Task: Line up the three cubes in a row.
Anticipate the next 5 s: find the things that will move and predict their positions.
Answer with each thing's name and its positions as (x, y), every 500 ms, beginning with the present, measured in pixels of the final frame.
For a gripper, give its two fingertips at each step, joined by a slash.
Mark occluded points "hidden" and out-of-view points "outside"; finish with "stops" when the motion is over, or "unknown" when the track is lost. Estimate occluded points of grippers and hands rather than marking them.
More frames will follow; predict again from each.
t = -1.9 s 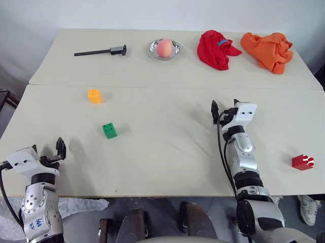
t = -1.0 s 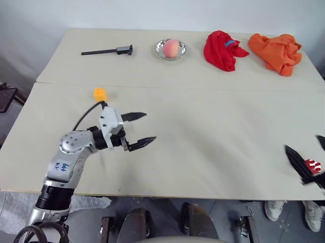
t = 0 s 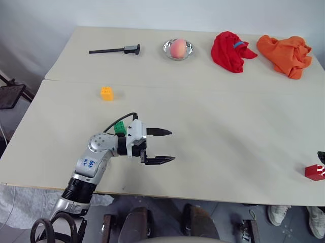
red cube: (316, 173) (316, 173) (315, 171) (299, 150) (214, 124) (197, 129) (189, 129) (190, 129) (194, 129) stops
green cube: (120, 129) (121, 129) (120, 129) (115, 129) (114, 130) (106, 133) (105, 133) (107, 132) (112, 130) stops
yellow cube: (107, 94) (108, 94) (107, 94) (102, 95) (100, 95) (90, 98) (88, 99) (92, 98) (98, 96) stops
left gripper: (172, 133)/(176, 158) (174, 135)/(178, 161) (176, 134)/(179, 160) (174, 127)/(178, 153) (140, 117)/(150, 140) (125, 129)/(136, 151) (123, 132)/(133, 155) (92, 135)/(109, 155) (78, 133)/(97, 148) (88, 123)/(102, 138) (107, 126)/(116, 136)
right gripper: (318, 152)/(324, 144) (311, 162)/(324, 153) (302, 172)/(323, 155) (288, 153)/(297, 147) (212, 132)/(213, 119) (197, 135)/(196, 123) (189, 136)/(186, 123) (206, 132)/(206, 110) (217, 140)/(218, 116) (221, 147)/(225, 123) (224, 152)/(228, 128)

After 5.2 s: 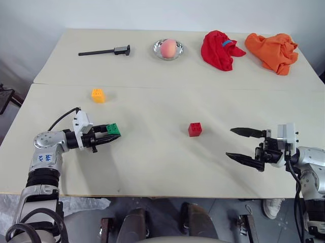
green cube: (113, 130) (157, 123) (173, 130) (167, 131) (170, 130) stops
yellow cube: (98, 96) (104, 94) (105, 93) (98, 96) (103, 94) (105, 94) (103, 94) (106, 92) (118, 96) (139, 120) (147, 130)
left gripper: (115, 127)/(121, 135) (161, 118)/(162, 131) (175, 126)/(176, 137) (158, 111)/(158, 133) (81, 122)/(101, 133) (69, 126)/(93, 127) (84, 95)/(107, 95) (98, 94)/(115, 95) (113, 93)/(122, 98) (141, 115)/(141, 127) (149, 124)/(148, 135)
right gripper: (225, 153)/(230, 130) (233, 157)/(239, 134) (234, 162)/(242, 139) (221, 157)/(227, 133) (203, 149)/(206, 124) (202, 148)/(204, 122) (201, 149)/(204, 123) (201, 151)/(204, 126) (204, 153)/(207, 128) (216, 158)/(219, 132) (221, 160)/(224, 134)

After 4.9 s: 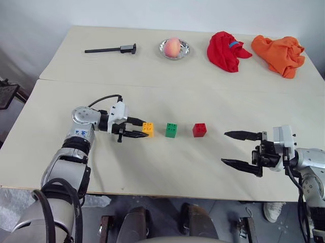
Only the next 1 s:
left gripper: (149, 124)/(149, 135) (147, 125)/(146, 136) (137, 116)/(137, 135)

